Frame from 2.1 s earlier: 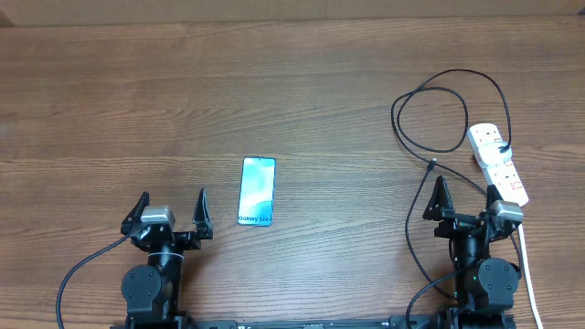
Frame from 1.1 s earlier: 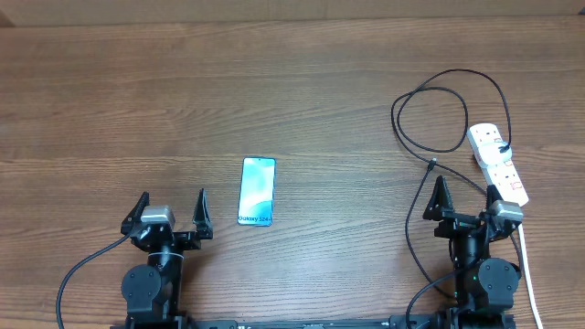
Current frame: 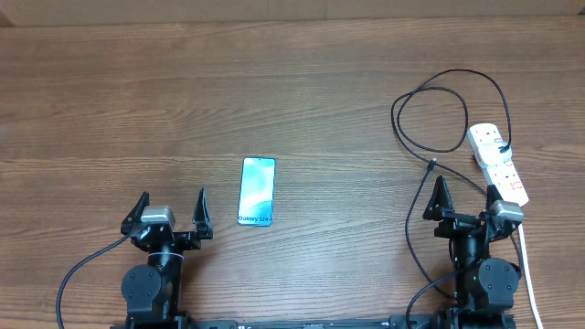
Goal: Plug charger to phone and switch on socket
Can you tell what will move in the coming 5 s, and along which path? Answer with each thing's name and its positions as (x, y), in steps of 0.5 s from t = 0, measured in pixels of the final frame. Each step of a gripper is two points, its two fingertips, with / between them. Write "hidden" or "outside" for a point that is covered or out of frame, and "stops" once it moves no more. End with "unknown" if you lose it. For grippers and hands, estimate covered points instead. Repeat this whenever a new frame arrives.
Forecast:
robot's left gripper: (148, 195)/(197, 192) (148, 195)/(197, 192) (148, 195)/(197, 192) (146, 195)/(196, 192) (137, 195)/(188, 189) (134, 175)/(188, 172) (158, 127)/(211, 131) (216, 129)/(265, 139) (226, 150)/(271, 160) (229, 177)/(271, 183) (231, 187)/(273, 191)

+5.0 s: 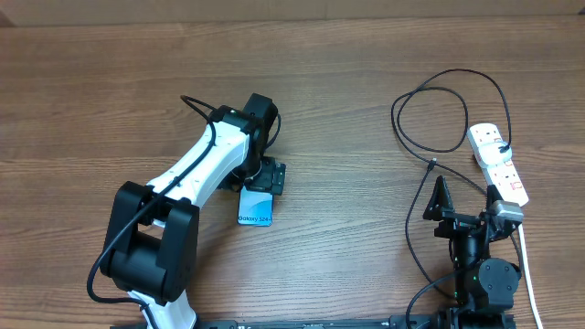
blue-screen Galaxy smartphone: (257, 191) (257, 191) (257, 191) (256, 192) (256, 192) (259, 188) (272, 164) (303, 167) (295, 166) (287, 164) (285, 162)
robot's left gripper: (231, 187)/(273, 191) (233, 182)/(275, 185) (234, 196)/(274, 198) (236, 193)/(275, 195) (241, 193)/(268, 195) (242, 194)/(268, 196) (260, 167)/(287, 167) (290, 172)/(315, 165) (273, 169)/(294, 155) stops

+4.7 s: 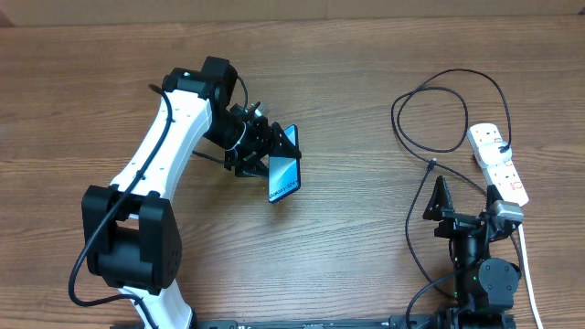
blue-screen Galaxy smartphone: (284, 164) (285, 162) (285, 160) (286, 158) (287, 152) (289, 142) (297, 134) (307, 135) (316, 140) stops
robot's left gripper: (273, 172)/(294, 158) (274, 170)/(295, 156) (274, 169)/(295, 155) (275, 167)/(296, 153) (276, 162)/(296, 149) (277, 150)/(297, 135) (278, 143)/(296, 123) (294, 149)/(314, 131) (305, 155)/(326, 138) stops
robot's right gripper: (441, 179)/(489, 186) (413, 186)/(445, 184) (380, 216)/(394, 204) (397, 204)/(429, 209) (364, 192)/(395, 187) (317, 183)/(347, 181) (296, 159)/(326, 159) (299, 155)/(320, 155) (302, 157)/(317, 157) (308, 156)/(316, 157) (314, 156)/(316, 157)

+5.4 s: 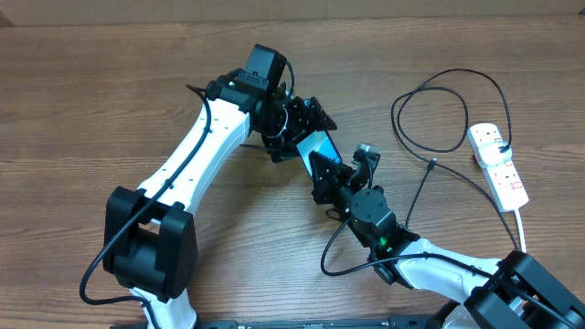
blue-screen Galaxy smartphone: (316, 144) (303, 150) (289, 173) (294, 165) (304, 167) (300, 171) (296, 172) (292, 170) (289, 168) (284, 163) (263, 163)
robot's left gripper: (302, 151)/(332, 128) (276, 141)/(309, 118) (197, 124)/(238, 103) (203, 176)/(241, 151) (260, 181)/(278, 152) (280, 182)/(290, 159) (283, 173)/(289, 153) (283, 169)/(287, 156) (284, 165)/(286, 159) (285, 157)/(285, 157) (263, 159)/(263, 159)
robot's right gripper: (314, 155)/(315, 155) (307, 162)/(307, 162) (300, 179)/(300, 179) (304, 172)/(304, 172) (304, 172)/(304, 172) (296, 176)/(296, 176) (299, 176)/(299, 176) (293, 179)/(293, 179) (292, 176)/(292, 176) (293, 172)/(292, 183) (294, 164)/(307, 183)

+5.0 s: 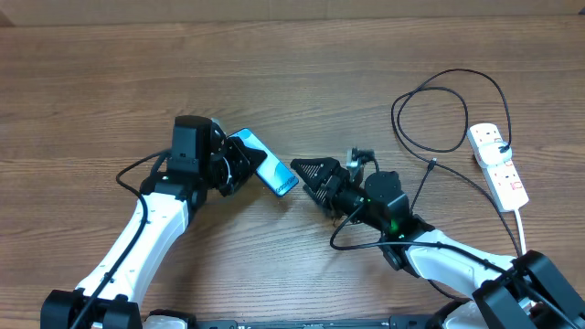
blue-screen Galaxy smartphone: (263, 163) (273, 166) (282, 170) (287, 175) (287, 172) (282, 158) (270, 136) (275, 137) (279, 137) stops
black charger cable plug: (431, 164) hidden hidden hidden hidden (374, 178) (347, 188) (319, 190) (297, 191) stops
robot's left gripper: (263, 159)/(263, 159) (271, 187)/(271, 186) (287, 167)/(287, 167) (289, 172)/(289, 172) (289, 171)/(289, 171) (286, 150)/(286, 150) (273, 124)/(273, 124) (280, 126)/(280, 126) (283, 133)/(283, 133) stops
robot's right gripper: (294, 164)/(307, 183) (344, 146)/(383, 158) (422, 156)/(445, 168) (417, 164)/(437, 174) (419, 171)/(419, 171) (370, 186)/(370, 186) (348, 198)/(348, 198) (305, 201)/(305, 201) (299, 196)/(299, 196) stops

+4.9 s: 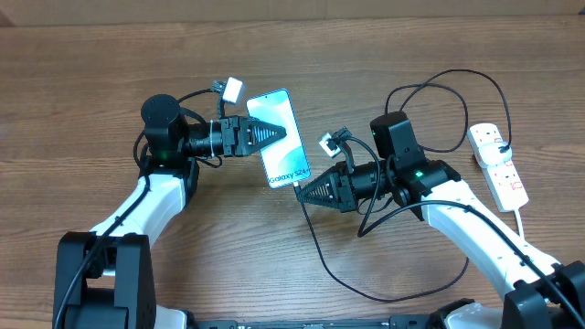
robot's right gripper: (299, 195)/(299, 195) (299, 197)/(299, 197) (299, 197)/(299, 197) (298, 197)/(298, 197) (296, 191)/(296, 191) (296, 197)/(301, 188) (300, 191)/(319, 174) (298, 203)/(328, 182) (291, 208)/(310, 196) (295, 195)/(296, 194) (293, 192)/(294, 192)

